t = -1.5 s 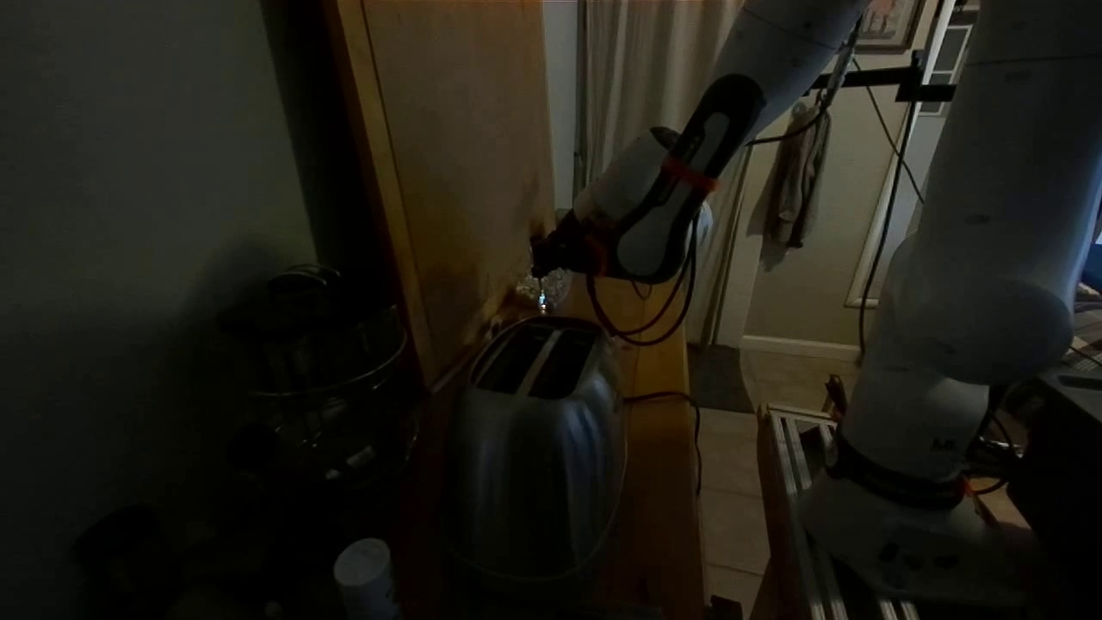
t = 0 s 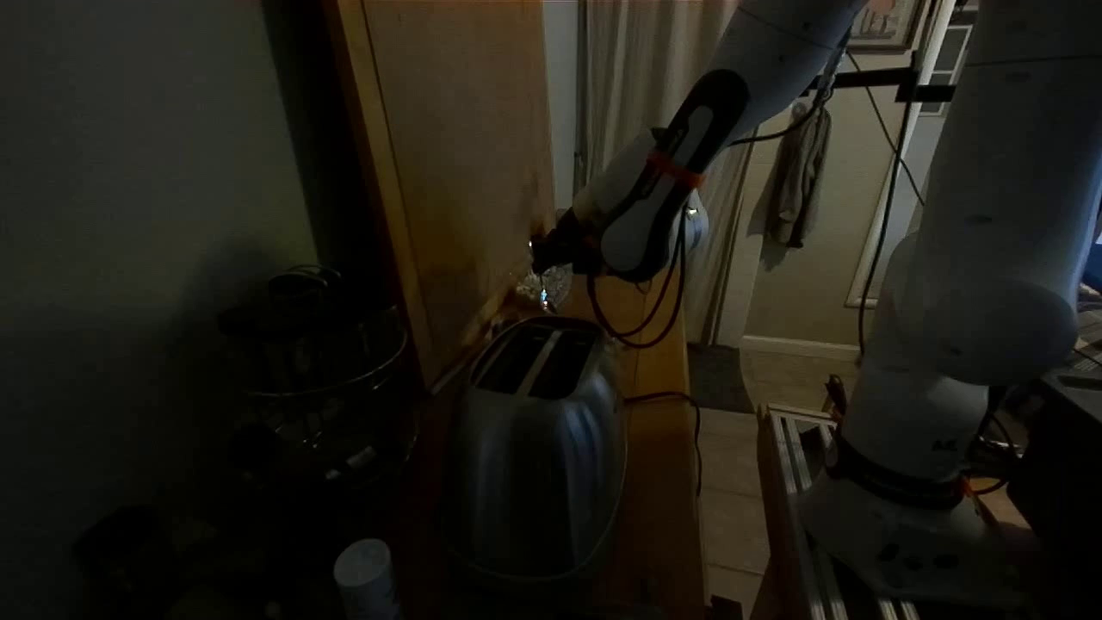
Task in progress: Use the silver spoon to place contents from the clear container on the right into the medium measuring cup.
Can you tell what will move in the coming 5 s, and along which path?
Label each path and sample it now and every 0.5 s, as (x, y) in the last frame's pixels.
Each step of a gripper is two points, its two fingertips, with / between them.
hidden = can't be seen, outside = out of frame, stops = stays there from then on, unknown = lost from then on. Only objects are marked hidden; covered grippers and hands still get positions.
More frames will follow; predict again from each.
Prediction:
silver spoon: (539, 281) (548, 283) (563, 286) (584, 290) (596, 293) (598, 296) (600, 300) (599, 309) (592, 313) stops
gripper: (537, 269)/(533, 269) (540, 269)/(536, 268) (560, 272)/(557, 271) (584, 279)/(581, 278) (597, 280)/(593, 279) (599, 282)/(596, 281) (606, 291)/(602, 290) (606, 301)/(602, 300) (608, 300)/(592, 295) (628, 285)/(592, 275) (638, 259)/(600, 251)

